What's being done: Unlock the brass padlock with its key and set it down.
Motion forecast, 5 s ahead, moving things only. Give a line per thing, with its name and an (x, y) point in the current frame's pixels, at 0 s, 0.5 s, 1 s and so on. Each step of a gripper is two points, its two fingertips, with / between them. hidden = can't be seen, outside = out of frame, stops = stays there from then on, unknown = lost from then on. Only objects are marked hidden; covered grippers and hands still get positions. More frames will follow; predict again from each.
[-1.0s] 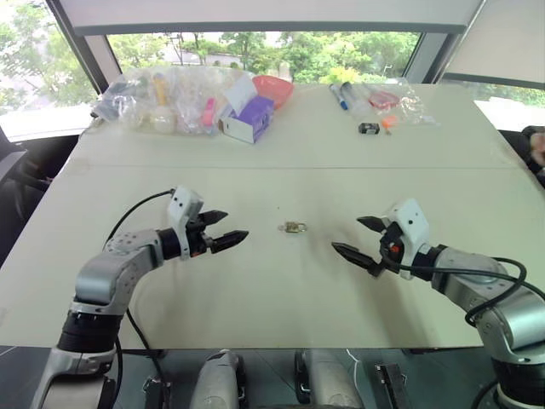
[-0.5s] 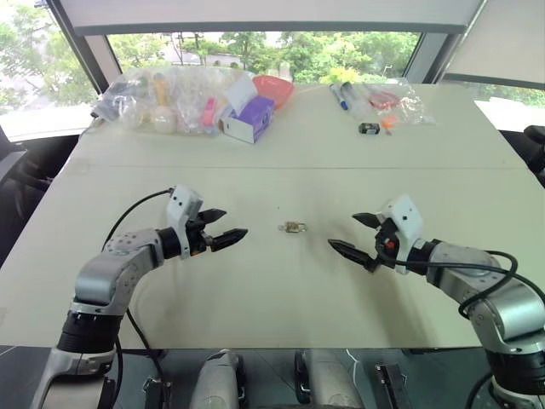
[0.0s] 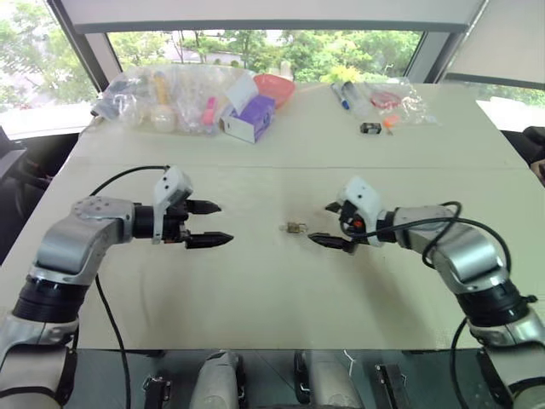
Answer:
brass padlock: (295, 228) (295, 228) (292, 218) (285, 193) (282, 182) (281, 181) (281, 181) (280, 182) (279, 182) (278, 181) (276, 178)
small silver key: (282, 228) (282, 228) (279, 217) (272, 192) (267, 180) (266, 177) hidden hidden hidden hidden hidden
left gripper: (222, 209)/(234, 238) (227, 212)/(240, 239) (233, 205)/(248, 228) (245, 182)/(259, 199) (260, 171)/(263, 176) (264, 175)/(267, 178) (267, 175)/(270, 180) (270, 174)/(274, 181) (272, 172)/(278, 183) stops
right gripper: (324, 208)/(307, 236) (300, 212)/(289, 240) (283, 210)/(279, 227) (278, 185)/(276, 199) (273, 172)/(271, 187) (272, 170)/(270, 186) (272, 170)/(270, 187) (272, 171)/(270, 189) (272, 172)/(271, 190) (273, 166)/(269, 189) (313, 129)/(282, 167)

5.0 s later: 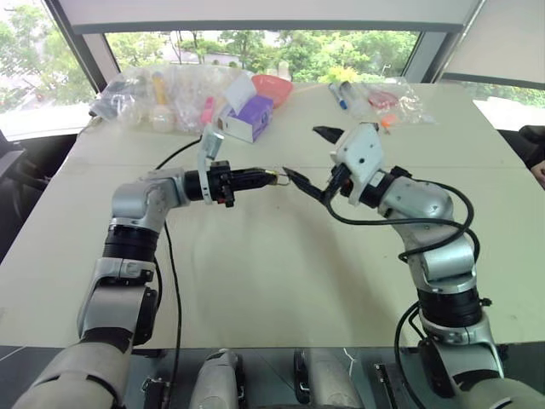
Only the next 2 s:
brass padlock: (276, 178) (275, 176) (278, 177) (296, 200) (319, 229)
left gripper: (272, 173)/(278, 179) (272, 170)/(278, 176) (274, 168)/(280, 174) (296, 190)/(296, 197) (324, 217)/(315, 226)
right gripper: (313, 129)/(282, 167) (308, 130)/(278, 169) (306, 148)/(283, 187) (329, 177)/(305, 211) (349, 207)/(324, 238)

